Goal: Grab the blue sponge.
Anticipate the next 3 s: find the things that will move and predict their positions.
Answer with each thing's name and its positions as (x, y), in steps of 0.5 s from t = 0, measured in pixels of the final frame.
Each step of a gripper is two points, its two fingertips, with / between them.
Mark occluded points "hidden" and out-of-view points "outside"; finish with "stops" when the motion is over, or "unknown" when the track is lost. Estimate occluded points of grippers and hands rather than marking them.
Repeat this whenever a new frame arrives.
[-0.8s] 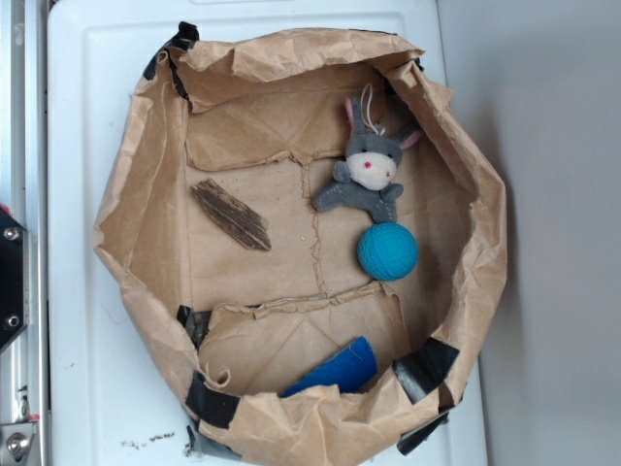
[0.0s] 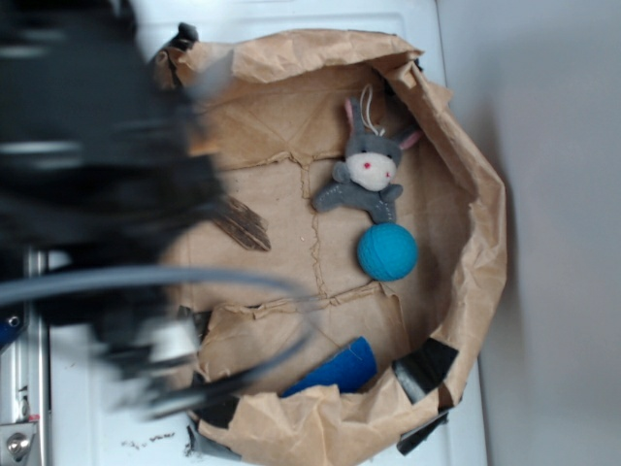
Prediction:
brown paper bag: (300, 247) (300, 247) (300, 247) (300, 247) (307, 249) (315, 252) (320, 254)
piece of wood bark: (231, 215) hidden hidden (231, 215) (235, 219) (239, 224) (242, 227)
teal ball: (387, 251) (387, 251) (387, 251) (387, 251) (391, 255) (397, 259) (400, 262)
robot gripper: (126, 184)/(126, 291) (181, 195)/(178, 295) (235, 205)/(230, 299) (272, 252)/(265, 343) (312, 296)/(303, 381) (357, 333)/(344, 410) (383, 354)/(369, 427)

